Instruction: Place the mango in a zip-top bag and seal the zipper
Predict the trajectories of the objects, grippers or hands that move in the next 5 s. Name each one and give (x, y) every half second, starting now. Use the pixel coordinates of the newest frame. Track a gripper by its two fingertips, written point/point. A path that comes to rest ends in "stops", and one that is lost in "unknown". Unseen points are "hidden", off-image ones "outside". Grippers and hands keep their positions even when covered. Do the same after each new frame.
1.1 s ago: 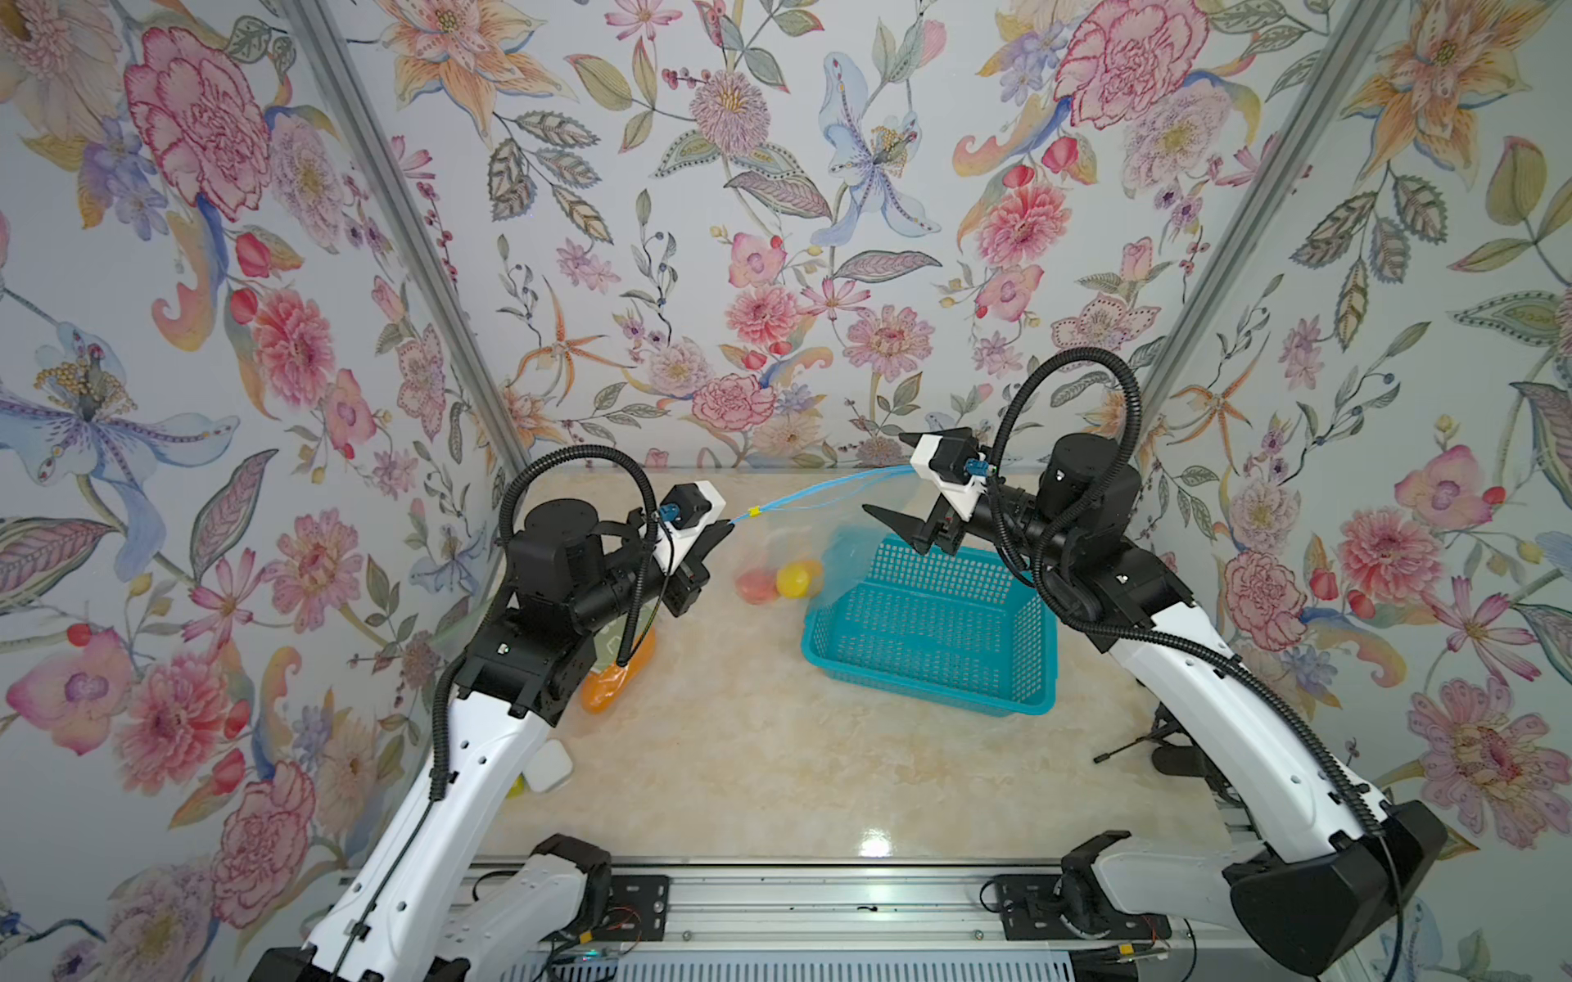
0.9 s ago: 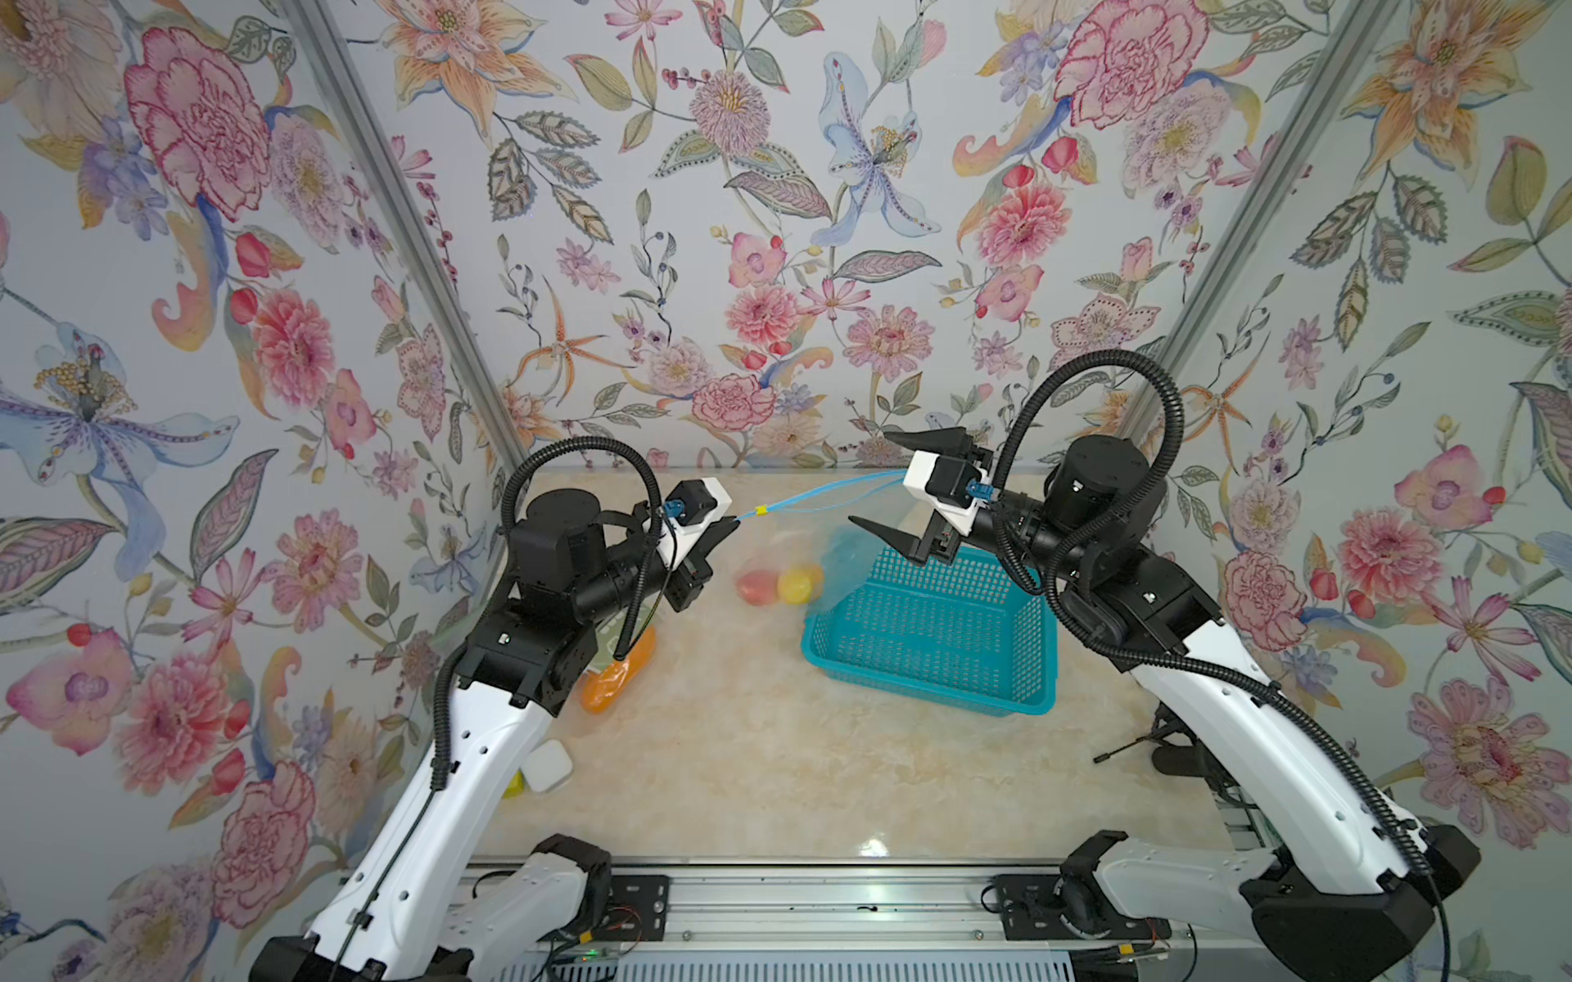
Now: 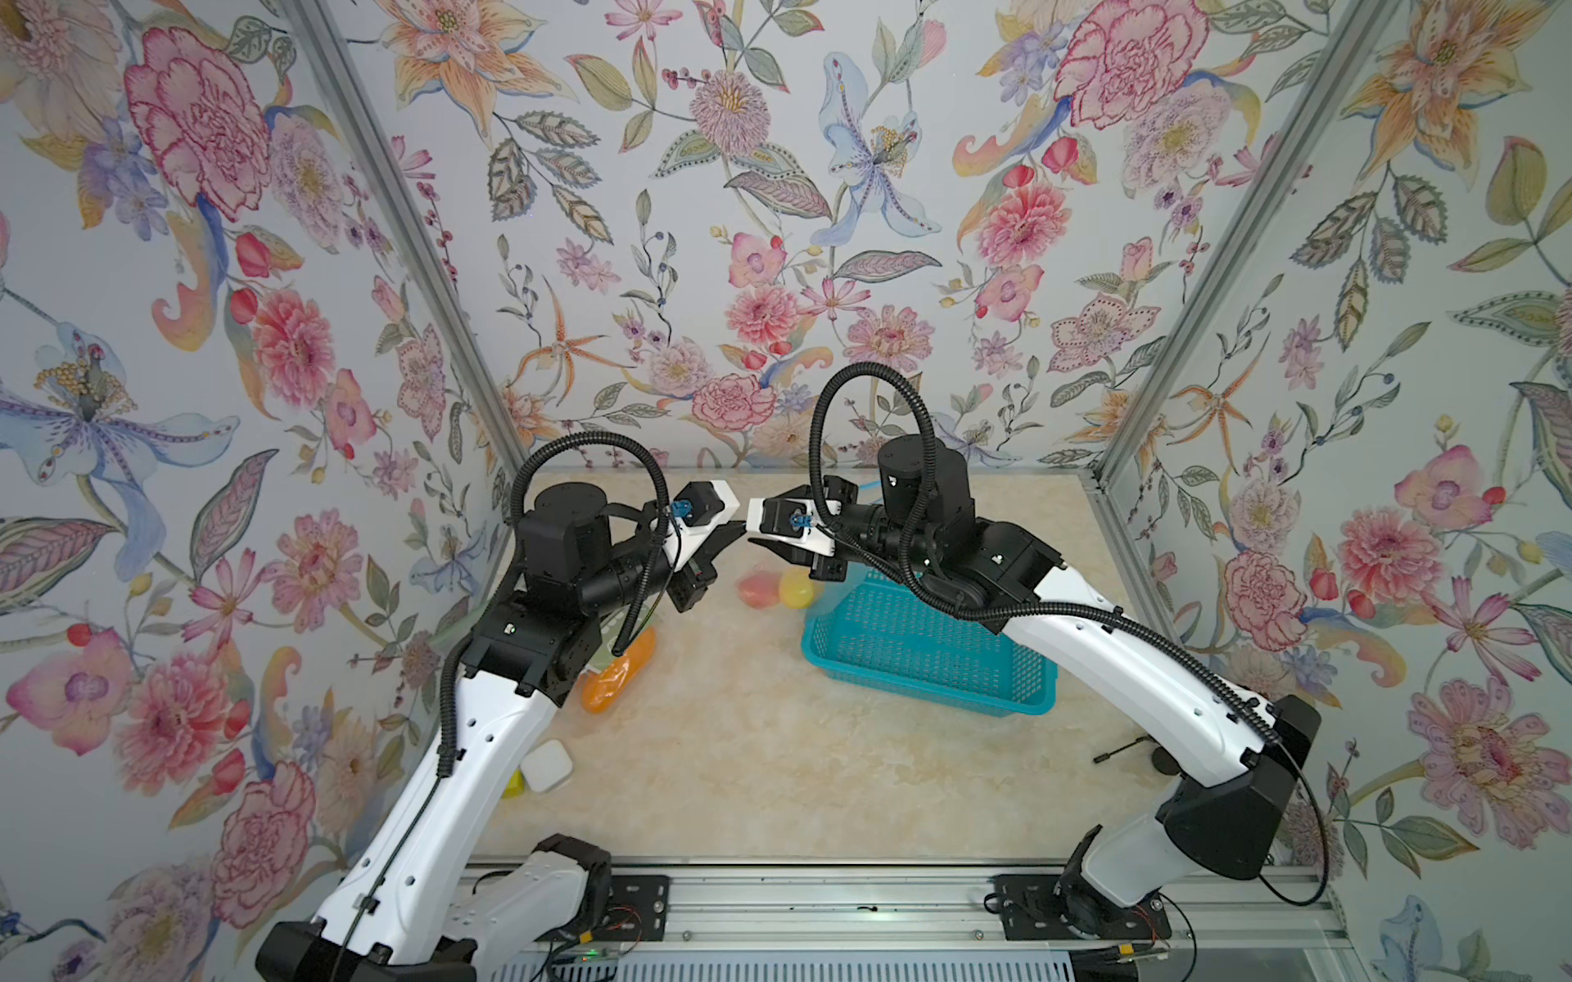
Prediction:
clear zip-top bag with blue zipper: (801, 550) (801, 550) (799, 550) (790, 550) (757, 545) (705, 531) (699, 538) (698, 545) (683, 556) (664, 582) (646, 609)
yellow mango: (796, 587) (796, 587) (794, 589) (789, 587) (764, 589) (688, 591) (688, 606) (714, 609) (730, 599) (720, 599) (710, 599)
pink-red fruit: (759, 587) (757, 585) (755, 584) (748, 582) (722, 592) (646, 590) (645, 606) (675, 622) (707, 628) stops
robot's left gripper: (745, 527)/(746, 528) (744, 526)/(744, 527) (736, 520)/(737, 521) (715, 497)/(715, 498) (671, 477)/(672, 478) (624, 463)/(625, 463) (603, 483)/(604, 483) (672, 498)/(672, 497) (638, 561)/(638, 560) (535, 611)/(536, 611) (476, 651)/(520, 593)
robot's right gripper: (752, 536)/(756, 504) (762, 518)/(764, 506) (767, 516)/(767, 512) (823, 505)/(824, 502) (871, 485)/(872, 482) (811, 472)/(813, 469) (768, 455)/(780, 432) (838, 476)/(882, 422) (866, 466)/(925, 425) (852, 487)/(913, 449) (917, 520)/(989, 500)

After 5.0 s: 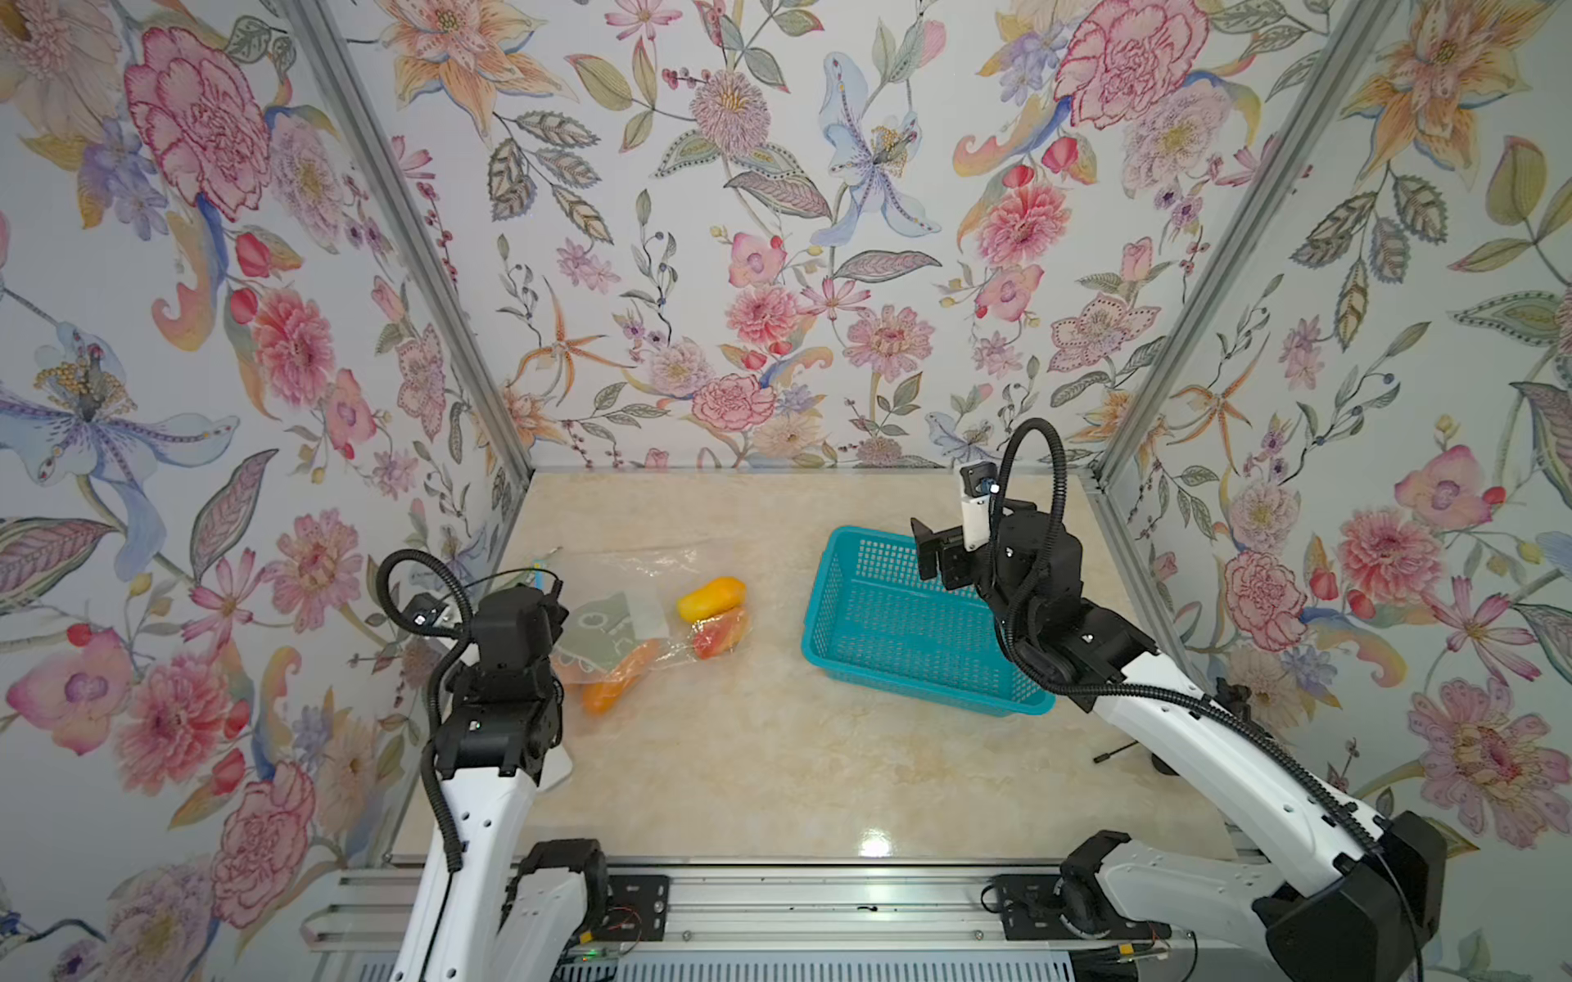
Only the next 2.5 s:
robot's left gripper: (476, 651)/(520, 593) (547, 569)/(612, 540) (538, 598)/(604, 581) (537, 606)/(603, 593) (556, 607)/(620, 603) (560, 601)/(624, 599)
robot's right gripper: (917, 520)/(989, 500) (1036, 611)/(1110, 620) (1065, 607)/(1134, 628) (1045, 597)/(1110, 615) (1024, 587)/(1089, 598) (1023, 587)/(1087, 597)

